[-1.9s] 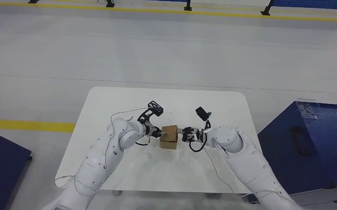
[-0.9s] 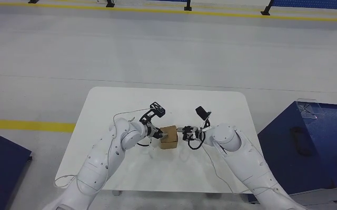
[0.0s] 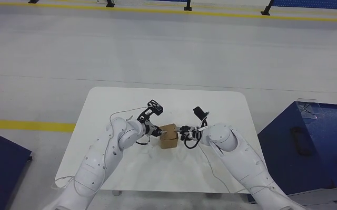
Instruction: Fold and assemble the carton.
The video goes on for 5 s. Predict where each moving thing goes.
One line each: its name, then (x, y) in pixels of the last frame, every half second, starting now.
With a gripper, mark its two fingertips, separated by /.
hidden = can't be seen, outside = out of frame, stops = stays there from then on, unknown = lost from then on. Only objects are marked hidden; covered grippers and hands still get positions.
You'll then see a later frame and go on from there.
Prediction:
robot's right gripper: (174, 128)/(181, 135) (176, 122)/(183, 129) (179, 120)/(185, 127) (177, 126)/(184, 132) (175, 129)/(181, 135) (173, 129)/(180, 135) (172, 128)/(179, 134) (171, 130)/(178, 136) (174, 124)/(180, 131) (171, 128)/(178, 133) (170, 128)/(177, 134)

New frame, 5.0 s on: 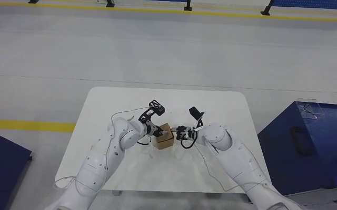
robot's left gripper: (149, 117)/(169, 134) (149, 117)/(169, 135) (149, 117)/(169, 134) (150, 112)/(170, 130) (152, 107)/(172, 127) (152, 107)/(172, 127) (160, 115)/(176, 143) (154, 121)/(167, 148) (155, 121)/(166, 146) stops
robot's right gripper: (170, 128)/(177, 134) (170, 129)/(177, 135) (169, 129)/(176, 135) (170, 126)/(178, 133) (168, 122)/(184, 136) (168, 122)/(184, 136) (178, 108)/(186, 127) (172, 109)/(180, 129) (164, 108)/(171, 128) stops

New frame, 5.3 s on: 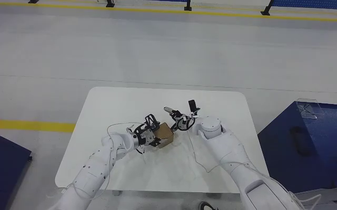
brown cardboard carton: (164, 135) (167, 132) (170, 140) (165, 142) (161, 144) stops
robot's left gripper: (158, 123)/(168, 141) (161, 120)/(170, 136) (162, 130)/(169, 135) (145, 121)/(156, 123) (164, 118)/(177, 140) (172, 138)/(172, 138) (172, 137)/(172, 138) (172, 136)/(173, 136) (172, 135)/(172, 135) (171, 129)/(171, 130) (149, 115)/(158, 125)
robot's right gripper: (165, 107)/(172, 127) (181, 92)/(182, 114) (182, 96)/(183, 118) (177, 100)/(180, 122) stops

